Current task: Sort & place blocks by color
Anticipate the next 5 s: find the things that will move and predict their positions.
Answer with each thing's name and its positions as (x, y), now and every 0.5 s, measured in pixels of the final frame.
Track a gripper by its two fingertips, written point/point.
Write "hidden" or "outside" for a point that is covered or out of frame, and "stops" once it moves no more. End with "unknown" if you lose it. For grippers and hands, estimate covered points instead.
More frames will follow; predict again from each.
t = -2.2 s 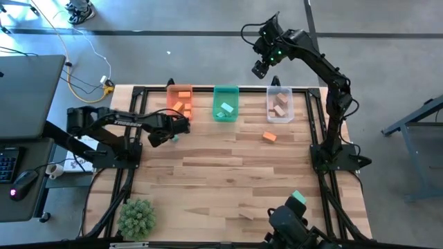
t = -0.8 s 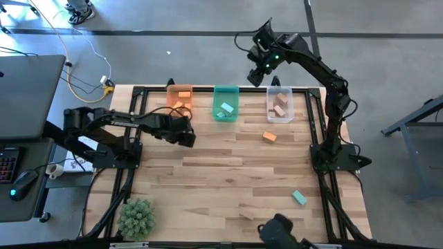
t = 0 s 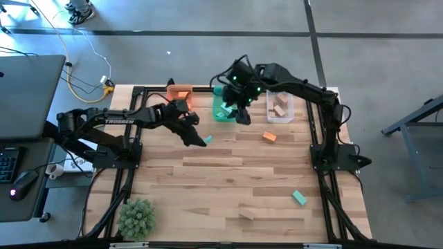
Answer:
thin teal block: (206, 140) (206, 137) (205, 135) (204, 133) (204, 132) (204, 131) (204, 131) (204, 131) (210, 127) (216, 124) (220, 109)
robot's left gripper: (204, 143)/(205, 145) (205, 140)/(204, 140) (203, 140)/(201, 139) (203, 136)/(201, 136) (204, 136)/(201, 136) (204, 133)/(201, 133) (205, 134)/(202, 134) (205, 134)/(202, 134) (210, 129)/(206, 130) (214, 120)/(211, 122) (213, 106)/(214, 110)
robot's right gripper: (228, 118)/(226, 108) (214, 133)/(211, 122) (208, 137)/(204, 126) (207, 137)/(204, 129) (206, 135)/(204, 131) (206, 135)/(204, 131) (206, 134)/(204, 127) (207, 133)/(205, 129) (209, 132)/(208, 130) (221, 129)/(220, 127) (229, 116)/(229, 114)

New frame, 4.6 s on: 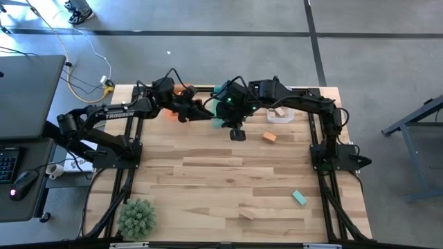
thin teal block: (217, 123) (221, 105) (224, 90) (225, 90) (225, 94) (226, 95) hidden (221, 100) stops
robot's left gripper: (214, 116)/(211, 118) (212, 103)/(214, 108) (205, 98)/(209, 103) (201, 92)/(206, 98) (200, 94)/(206, 100) (200, 94)/(206, 100) (199, 94)/(205, 100) (194, 99)/(200, 105) (193, 100)/(198, 106) stops
robot's right gripper: (223, 126)/(222, 124) (227, 112)/(227, 110) (225, 92)/(226, 91) (226, 94)/(226, 94) (225, 100)/(226, 99) (226, 100)/(227, 99) (225, 100)/(229, 97) (228, 108)/(233, 103) (242, 129)/(246, 123) (258, 134)/(261, 127) (269, 135)/(273, 128)

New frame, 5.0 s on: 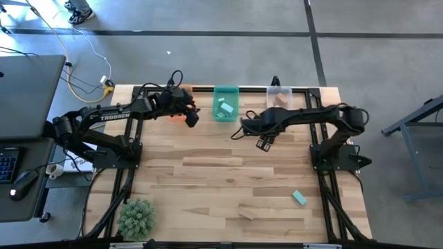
orange block: hidden (269, 137) (269, 137) (269, 137) (269, 137) (263, 137) (248, 131) (230, 122) (219, 115) (219, 113) (217, 108)
robot's left gripper: (195, 102)/(200, 109) (195, 102)/(200, 109) (195, 103)/(200, 109) (195, 103)/(200, 109) (195, 103)/(200, 109) (198, 106)/(202, 112) (204, 114)/(207, 119) (210, 111)/(212, 116) (215, 113)/(213, 120) (216, 108)/(215, 115) (216, 103)/(215, 111)
robot's right gripper: (269, 135)/(273, 128) (272, 139)/(276, 133) (268, 139)/(273, 131) (268, 139)/(273, 132) (269, 143)/(273, 136) (268, 144)/(270, 141) (250, 141)/(252, 138) (232, 129)/(233, 126) (220, 122)/(221, 119) (220, 120)/(220, 117) (217, 116)/(218, 113)

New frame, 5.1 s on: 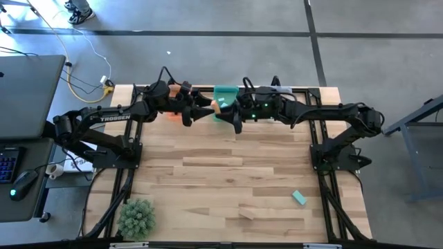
orange block: (216, 107) (215, 106) (214, 106) (212, 106) (205, 105) hidden hidden hidden hidden hidden hidden
robot's left gripper: (216, 103)/(215, 111) (216, 101)/(215, 108) (216, 102)/(215, 106) (216, 105)/(215, 108) (211, 104)/(212, 107) (190, 95)/(193, 97) (178, 95)/(181, 97) (178, 103)/(182, 105) (177, 102)/(183, 106) (178, 102)/(186, 106) (184, 102)/(191, 105)
robot's right gripper: (216, 115)/(217, 112) (215, 114)/(216, 111) (214, 116)/(215, 113) (213, 116)/(214, 113) (215, 123)/(219, 116) (217, 126)/(222, 119) (218, 126)/(223, 119) (230, 145)/(237, 139) (247, 170)/(256, 162) (270, 186)/(279, 176) (294, 197)/(302, 185)

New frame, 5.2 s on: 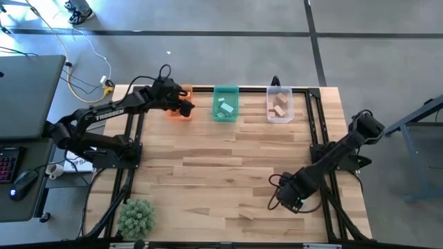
thick teal block: (299, 198) (299, 198) hidden hidden hidden hidden (238, 136) (227, 105) (225, 94) (228, 96) (229, 98)
robot's left gripper: (187, 103)/(194, 106) (194, 109)/(199, 113) (198, 114)/(203, 119) (200, 113)/(205, 117) (205, 107)/(209, 111) (205, 101)/(209, 107) (198, 89)/(203, 95) (194, 85)/(201, 91) stops
robot's right gripper: (297, 202)/(304, 189) (296, 206)/(304, 194) (299, 202)/(303, 197) (292, 203)/(295, 200) (277, 199)/(279, 196) (254, 176)/(256, 173) (237, 145)/(239, 142) (223, 107)/(225, 104) (221, 95)/(224, 93) (224, 98)/(227, 97) (226, 99)/(228, 97)

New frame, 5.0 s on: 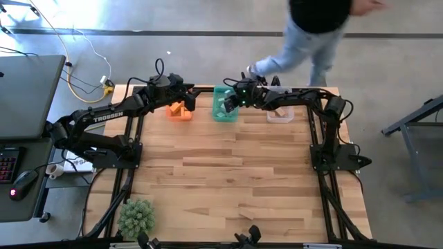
robot's left gripper: (194, 85)/(201, 91) (195, 86)/(201, 92) (194, 89)/(200, 94) (194, 89)/(200, 94) (196, 93)/(202, 99) (202, 110)/(207, 115) (206, 135)/(210, 141) (203, 153)/(207, 160) (202, 160)/(205, 167) stops
robot's right gripper: (226, 99)/(228, 97) (225, 100)/(230, 97) (227, 96)/(233, 93) (228, 113)/(232, 108) (225, 142)/(228, 134) (232, 169)/(235, 160) (241, 188)/(243, 179) (242, 207)/(244, 198) (236, 206)/(238, 195) (241, 213)/(245, 202) (239, 213)/(244, 203)

